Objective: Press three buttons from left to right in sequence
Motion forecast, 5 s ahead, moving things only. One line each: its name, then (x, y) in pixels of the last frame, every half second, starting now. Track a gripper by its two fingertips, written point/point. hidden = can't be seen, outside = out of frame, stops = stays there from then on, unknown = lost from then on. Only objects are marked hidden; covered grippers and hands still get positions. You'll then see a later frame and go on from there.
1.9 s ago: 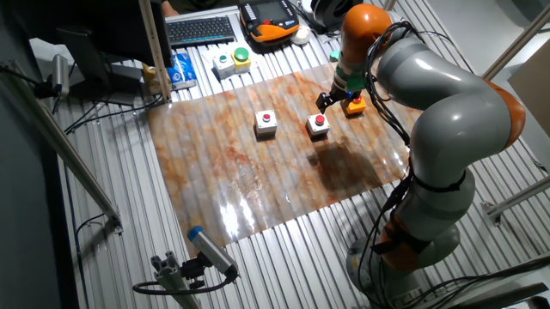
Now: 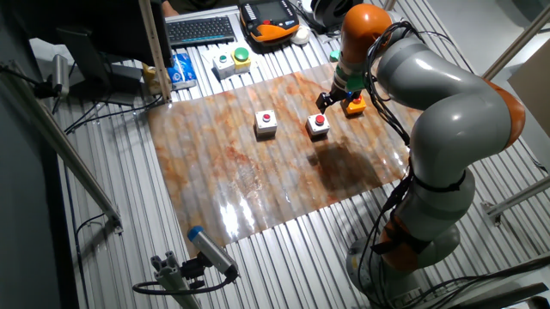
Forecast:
gripper: (321, 111)/(343, 106) (321, 111)/(343, 106) (323, 110)/(340, 108) (328, 109)/(336, 109) (332, 109)/(332, 109) (335, 108)/(335, 108) (341, 107)/(341, 107) (349, 108)/(349, 108) (354, 107)/(354, 107) (357, 108)/(357, 108) (358, 110)/(358, 110)

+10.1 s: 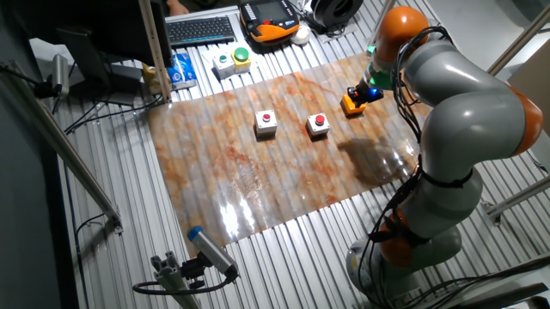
gripper: (355, 105)/(355, 105) (355, 105)/(355, 105) (356, 106)/(356, 106) (356, 106)/(356, 106) (360, 103)/(360, 103) (366, 98)/(366, 98) (372, 93)/(372, 93) (371, 93)/(371, 93) (370, 90)/(370, 90) (367, 92)/(367, 92) (364, 91)/(364, 91)

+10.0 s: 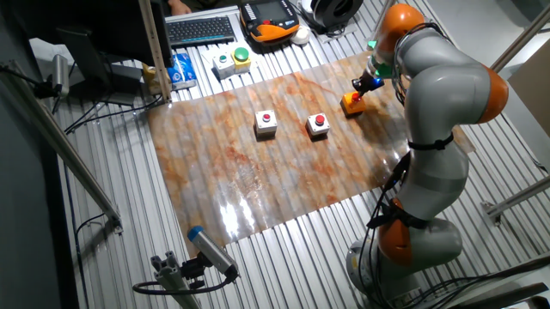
gripper: (358, 94)/(358, 94) (358, 93)/(358, 93) (357, 93)/(357, 93) (356, 94)/(356, 94) (355, 95)/(355, 95) (354, 96)/(354, 96) (354, 96)/(354, 96) (355, 94)/(355, 94) (351, 91)/(351, 91) (345, 93)/(345, 93) (344, 94)/(344, 94)

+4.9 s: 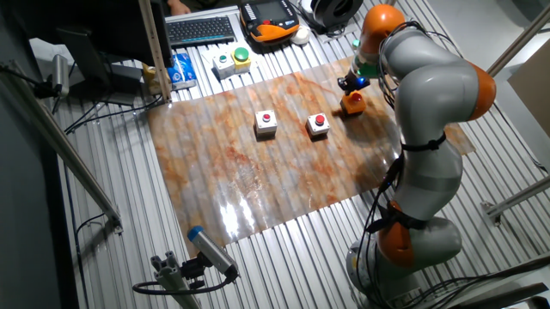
gripper: (345, 93)/(345, 93) (344, 94)/(344, 94) (340, 96)/(340, 96) (336, 99)/(336, 99) (334, 105)/(334, 105) (333, 108)/(333, 108) (330, 113)/(330, 113) (327, 113)/(327, 113) (325, 113)/(325, 113) (321, 113)/(321, 113) (320, 115)/(320, 115)

